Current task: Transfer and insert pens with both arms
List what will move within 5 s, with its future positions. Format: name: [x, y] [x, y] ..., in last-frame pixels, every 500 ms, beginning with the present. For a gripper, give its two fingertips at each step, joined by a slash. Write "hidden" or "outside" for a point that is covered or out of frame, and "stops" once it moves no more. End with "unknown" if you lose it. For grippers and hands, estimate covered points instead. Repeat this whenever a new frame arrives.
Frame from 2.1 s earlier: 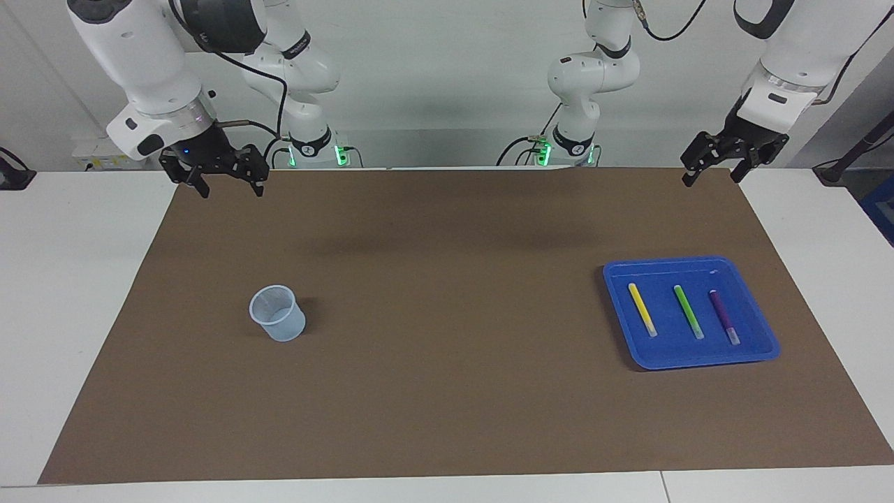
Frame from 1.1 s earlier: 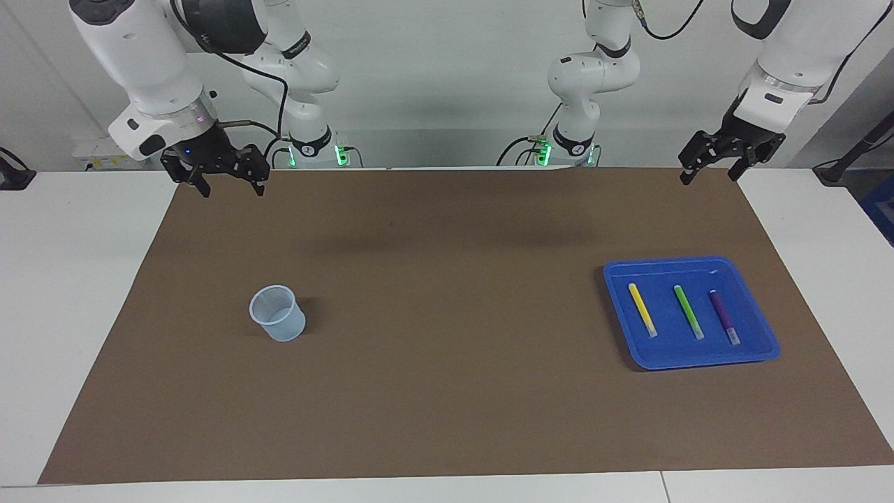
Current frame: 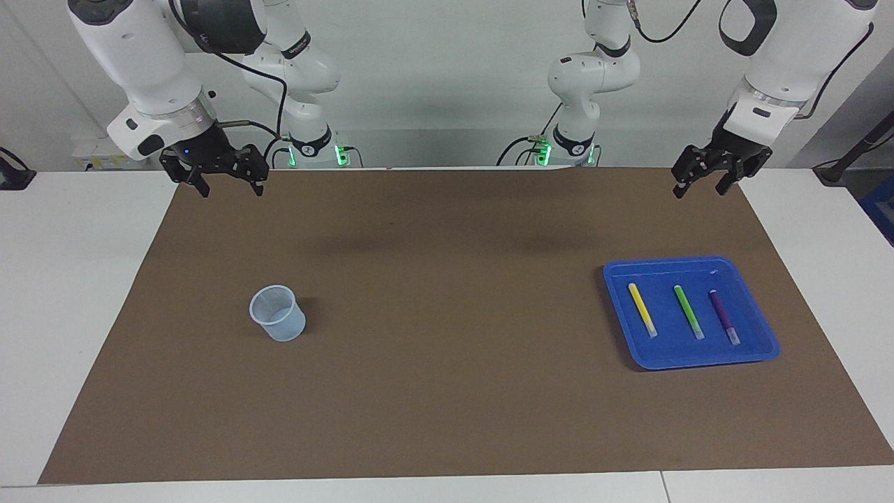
robot's left gripper: [680, 194]/[720, 191] [680, 207]/[718, 204] [676, 234]/[713, 230] [673, 259]/[708, 255] [663, 277]/[696, 274] [654, 304]/[684, 299] [645, 317]/[671, 313] [636, 316]/[659, 312] [637, 315]/[652, 312] [640, 314]/[647, 313] [645, 316]/[651, 315]
robot's right gripper: [208, 193]/[258, 192] [208, 193]/[258, 192] [208, 193]/[258, 192] [208, 193]/[258, 192] [208, 193]/[258, 192] [209, 191]/[258, 190] [181, 185]/[230, 186] [176, 164]/[226, 162] [177, 165]/[227, 162] [190, 173]/[241, 169] [210, 187]/[259, 181]

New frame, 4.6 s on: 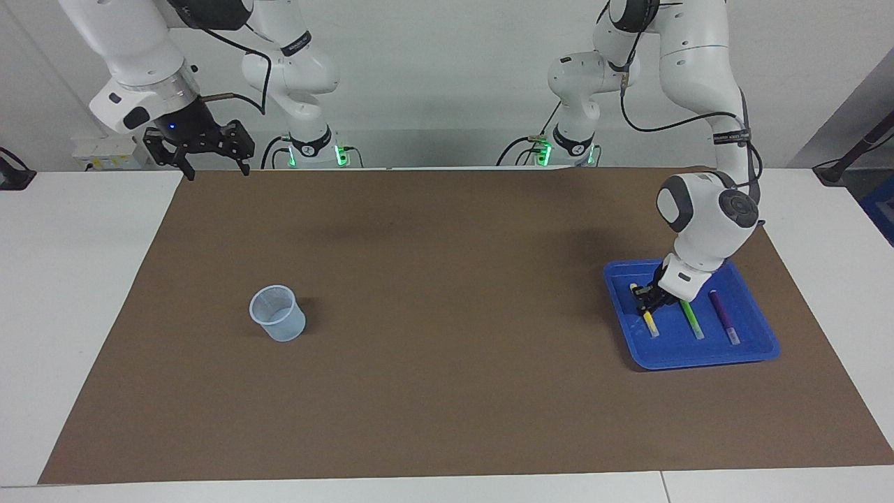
yellow pen: [644, 310] [647, 312] [650, 301] [616, 287] [570, 273] [533, 265] [500, 260] [475, 255] [467, 252] stops
robot's left gripper: [641, 314]/[647, 313] [647, 316]/[653, 315] [655, 305]/[662, 305] [620, 288]/[625, 286] [561, 276]/[565, 272] [535, 270]/[537, 265] [502, 268]/[504, 262] [474, 261]/[475, 256] [467, 259]/[468, 253] stops
robot's right gripper: [194, 176]/[245, 171] [215, 188]/[264, 182] [231, 189]/[277, 182] [280, 191]/[320, 179] [328, 202]/[365, 189] [383, 220]/[419, 207] [422, 229]/[458, 217] [435, 235]/[465, 225] [438, 238]/[461, 230] [440, 239]/[459, 233] [441, 241]/[456, 236]

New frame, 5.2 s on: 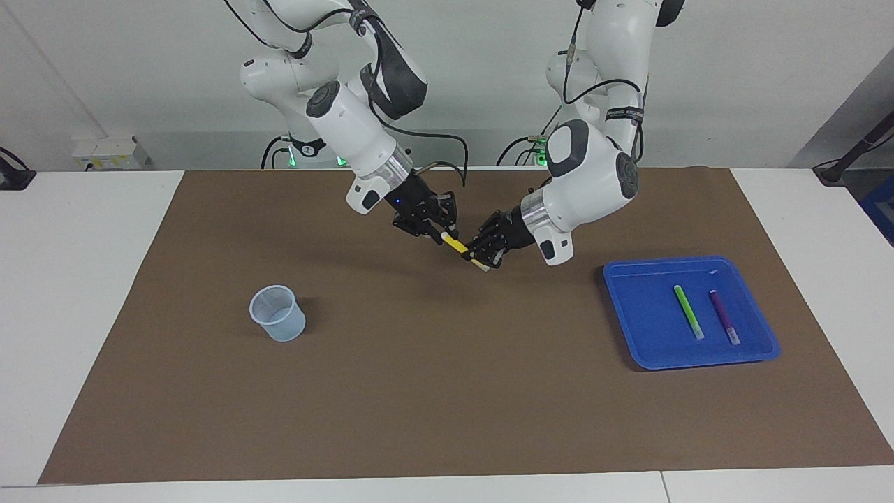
yellow pen: [465, 251] [465, 251] [465, 251] [465, 251] [460, 253] [448, 256] [384, 263] [324, 264] [272, 272] [258, 287] [264, 307]
robot's left gripper: [464, 259]/[466, 253] [464, 259]/[466, 253] [464, 259]/[465, 253] [464, 259]/[465, 253] [464, 263]/[467, 250] [472, 269]/[477, 236] [477, 256]/[486, 227] [489, 251]/[512, 233] [516, 257]/[553, 250] [559, 269]/[601, 271] [585, 289]/[627, 290]
robot's right gripper: [441, 241]/[455, 237] [444, 241]/[454, 238] [445, 241]/[454, 238] [446, 241]/[453, 238] [445, 242]/[452, 239] [430, 246]/[438, 244] [360, 250]/[368, 248] [284, 254]/[293, 251] [249, 258]/[259, 256] [248, 276]/[257, 273] [249, 293]/[258, 290]

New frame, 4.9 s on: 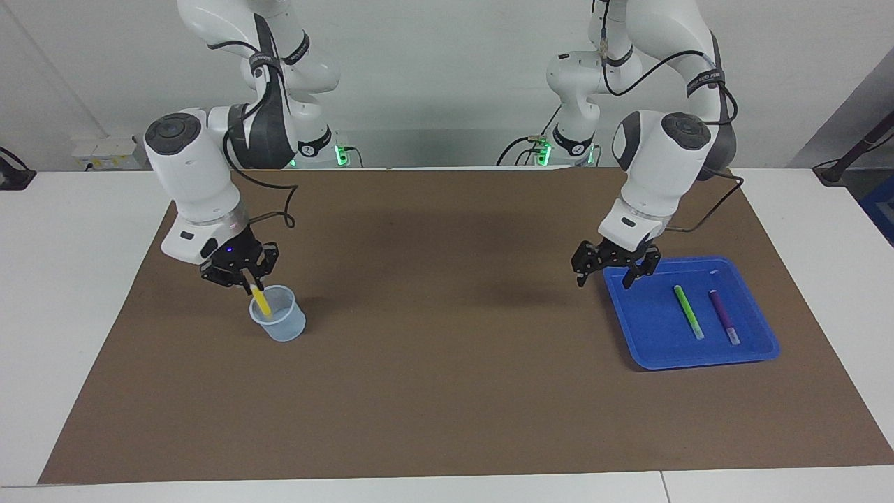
green pen: [689, 312] [689, 312] [689, 312] [689, 312] [689, 312] [689, 312] [689, 312] [689, 312] [689, 312] [689, 306] [673, 294]
robot's left gripper: [580, 284]/[621, 285] [599, 308]/[639, 309] [619, 329]/[659, 331] [651, 327]/[691, 328] [673, 328]/[711, 327] [675, 325]/[709, 323] [675, 324]/[699, 322] [678, 323]/[697, 322] [685, 322]/[699, 322] [685, 318]/[691, 317] [680, 305]/[686, 305]
robot's right gripper: [251, 290]/[260, 287] [234, 294]/[267, 284] [220, 259]/[260, 248] [204, 219]/[248, 208] [202, 214]/[253, 204] [200, 206]/[250, 197] stops

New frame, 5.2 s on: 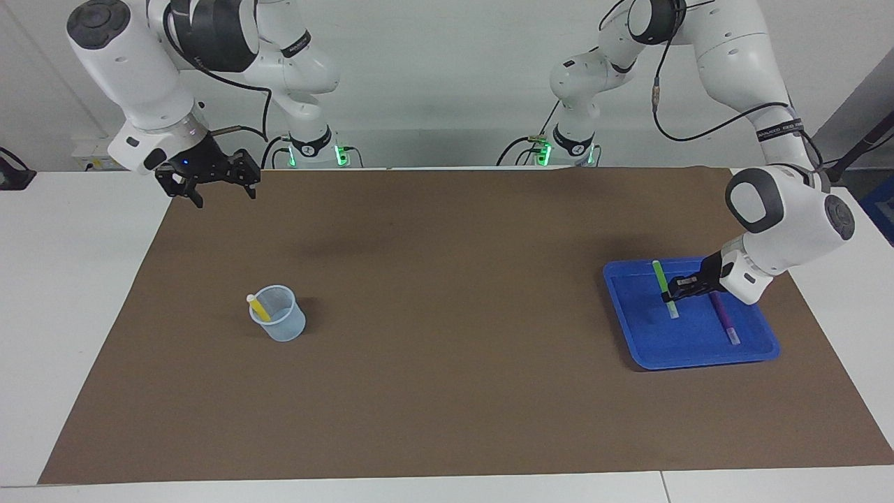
green pen: [665, 289] [639, 281] [589, 271] [557, 265] [541, 264] [498, 263] [487, 259] [480, 254] [478, 254] [470, 255] [424, 260]
robot's left gripper: [666, 301]/[671, 300] [632, 290]/[636, 288] [588, 284]/[591, 280] [549, 277]/[551, 272] [514, 274]/[515, 268] [505, 276]/[506, 270] [492, 270]/[493, 264] [485, 265]/[486, 259] [485, 266]/[486, 260] [483, 267]/[484, 260] [479, 270]/[487, 238]
robot's right gripper: [203, 203]/[252, 195] [256, 210]/[298, 200] [348, 226]/[386, 213] [398, 236]/[434, 225] [443, 249]/[477, 241] [459, 241]/[495, 232] [456, 243]/[491, 233] [461, 249]/[480, 244] [467, 248]/[474, 246] [464, 249]/[472, 247] [414, 254]/[422, 253]

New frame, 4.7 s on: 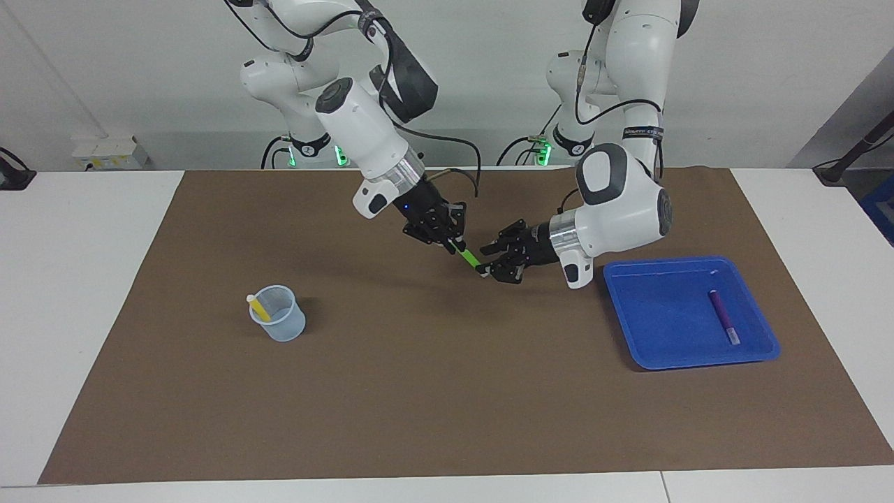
green pen: [468, 256] [404, 262] [338, 262] [273, 268] [258, 283] [267, 301] [269, 303] [280, 309] stops
robot's left gripper: [480, 271]/[483, 257] [490, 272]/[499, 240] [523, 268]/[545, 246] [581, 275]/[610, 261] [617, 290]/[652, 283] [666, 309]/[705, 306] [698, 321]/[735, 317] [719, 340]/[757, 335] [730, 337]/[766, 329] [721, 333]/[754, 327] [718, 331]/[746, 326]
robot's right gripper: [456, 251]/[463, 249] [392, 255]/[400, 254] [325, 257]/[334, 255] [258, 264]/[267, 262] [244, 275]/[253, 272] [254, 297]/[267, 294] [235, 292]/[281, 281] [225, 255]/[274, 244] stops

